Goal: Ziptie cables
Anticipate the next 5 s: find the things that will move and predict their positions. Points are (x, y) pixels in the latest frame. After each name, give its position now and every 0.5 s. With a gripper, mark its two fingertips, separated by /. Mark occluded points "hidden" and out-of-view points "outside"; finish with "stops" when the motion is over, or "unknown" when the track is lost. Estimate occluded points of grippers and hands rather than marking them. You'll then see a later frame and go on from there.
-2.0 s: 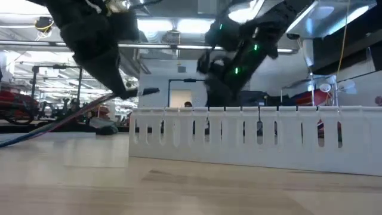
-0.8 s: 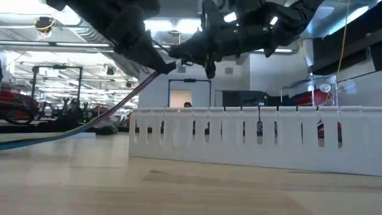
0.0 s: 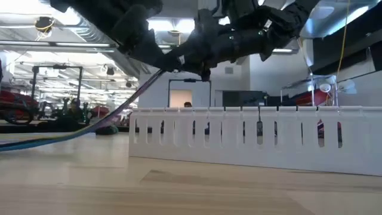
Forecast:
bundle of multicoloured cables: (104, 118) (106, 121) (105, 124) (106, 134) (110, 142) (113, 145) (113, 145) (113, 144) (113, 141) stops
black zip tie: (169, 63) (172, 77) (173, 87) (175, 102) hidden hidden hidden hidden hidden (195, 76) (195, 78)
left gripper: (170, 72)/(173, 69) (170, 72)/(173, 70) (170, 73)/(173, 71) (160, 81)/(164, 77) (150, 92)/(156, 87) (162, 120)/(171, 117) (172, 130)/(179, 127) (181, 130)/(184, 128) (190, 107)/(193, 104) (197, 88)/(199, 85) (197, 88)/(199, 84)
right gripper: (162, 61)/(167, 59) (176, 59)/(179, 56) (181, 58)/(183, 55) (187, 73)/(188, 70) (209, 106)/(211, 104) (238, 133)/(241, 132) (239, 134)/(242, 133) (236, 131)/(239, 130) (217, 113)/(218, 110) (200, 95)/(198, 90) (184, 107)/(186, 106)

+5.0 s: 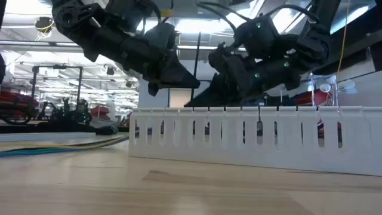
bundle of multicoloured cables: (112, 141) (112, 142) (113, 143) (113, 144) (113, 144) (113, 145) (115, 145) (115, 145) (115, 145) (116, 144) (135, 113)
black zip tie: (195, 78) (195, 78) (192, 83) (190, 88) hidden hidden hidden hidden hidden hidden (215, 87)
left gripper: (197, 88)/(199, 84) (197, 87)/(199, 84) (188, 77)/(190, 73) (180, 67)/(181, 63) (158, 66)/(160, 61) (128, 70)/(131, 65) (143, 96)/(148, 90) (142, 131)/(152, 128) (140, 142)/(150, 140) (142, 141)/(146, 140) (147, 100)/(150, 97)
right gripper: (184, 107)/(186, 106) (184, 107)/(186, 105) (189, 117)/(191, 115) (194, 126)/(196, 125) (201, 131)/(203, 129) (209, 132)/(212, 131) (230, 133)/(238, 131) (226, 134)/(234, 133) (224, 137)/(229, 136) (230, 127)/(233, 125) (238, 79)/(242, 81)

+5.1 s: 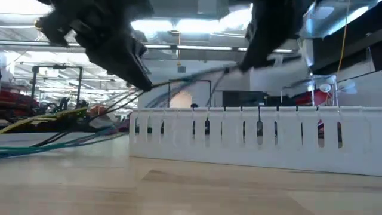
bundle of multicoloured cables: (138, 106) (146, 90) (176, 90) (162, 115) (124, 121) (126, 148) stops
black zip tie: (215, 87) (224, 70) (269, 75) (271, 81) (203, 69) hidden hidden hidden hidden hidden hidden
black zip tie: hidden hidden hidden hidden hidden hidden hidden hidden (276, 84) (223, 55) (202, 50)
left gripper: (147, 91)/(151, 88) (133, 76)/(136, 73) (160, 60)/(164, 56) (138, 66)/(143, 61) (120, 59)/(126, 55) (116, 75)/(123, 72) (127, 75)/(132, 72) (137, 75)/(141, 72) (146, 68)/(149, 64) (156, 53)/(161, 44) (174, 38)/(179, 25)
right gripper: (240, 70)/(244, 72) (241, 42)/(247, 46) (298, 62)/(304, 68) (292, 62)/(298, 67) (230, 77)/(235, 79) (270, 129)/(275, 129) (310, 130)/(315, 131) (351, 132)/(355, 133) (328, 103)/(331, 105) (252, 70)/(255, 74) (217, 64)/(219, 68)

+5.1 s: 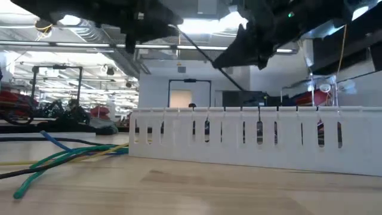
black zip tie: (200, 50) (190, 45) (181, 40) (172, 34) (179, 35) (184, 35) (184, 31) (181, 37) (179, 34) (180, 14) (178, 6)
left gripper: (178, 35)/(183, 21) (178, 33)/(182, 23) (177, 32)/(180, 24) (175, 30)/(177, 25) (172, 18)/(174, 13) (169, 8)/(170, 3) (167, 7)/(169, 3) (167, 8)/(169, 4) (165, 10)/(167, 6) (162, 0)/(164, 0) (163, 0)/(164, 0)
right gripper: (212, 64)/(214, 68) (208, 56)/(212, 61) (209, 47)/(215, 53) (210, 38)/(217, 45) (206, 46)/(217, 59) (202, 49)/(216, 68) (197, 38)/(211, 59) (186, 45)/(198, 65) (193, 19)/(204, 42) (185, 8)/(196, 36) (179, 16)/(187, 41)

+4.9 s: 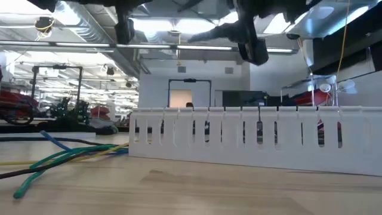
black zip tie: (180, 5) (168, 10) (155, 15) (158, 24) (165, 36) (171, 56) (171, 77) (171, 81) (166, 79) (171, 75) (176, 71)
left gripper: (162, 0)/(164, 0) (164, 2)/(165, 0) (160, 38)/(162, 35) (162, 54)/(165, 50) (166, 69)/(169, 64) (169, 79)/(171, 75) (167, 83)/(169, 80) (167, 84)/(169, 81) (165, 85)/(168, 81) (177, 83)/(179, 79) (186, 81)/(188, 77)
right gripper: (178, 11)/(188, 41) (183, 33)/(185, 38) (165, 13)/(167, 18) (164, 10)/(166, 15) (165, 18)/(167, 23) (170, 59)/(172, 63) (173, 97)/(175, 101) (170, 90)/(173, 94) (160, 69)/(163, 72) (158, 58)/(161, 61) (157, 49)/(160, 52)

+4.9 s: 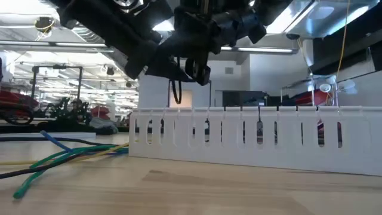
black zip tie: (175, 72) (176, 70) (179, 67) (180, 64) (182, 60) (183, 59) (182, 59) (183, 61) (189, 62) (188, 58) (186, 48)
left gripper: (186, 81)/(188, 78) (185, 78)/(187, 75) (186, 72)/(188, 69) (186, 65)/(188, 62) (185, 58)/(187, 54) (185, 56)/(186, 52) (184, 59)/(186, 55) (188, 62)/(190, 58) (192, 65)/(194, 61) stops
right gripper: (156, 49)/(159, 53) (158, 48)/(161, 51) (164, 47)/(167, 51) (165, 49)/(168, 53) (166, 51)/(169, 55) (171, 47)/(175, 52) (186, 41)/(189, 52) (190, 41)/(190, 52) (173, 32)/(176, 36) (175, 31)/(178, 35) (181, 33)/(183, 37)

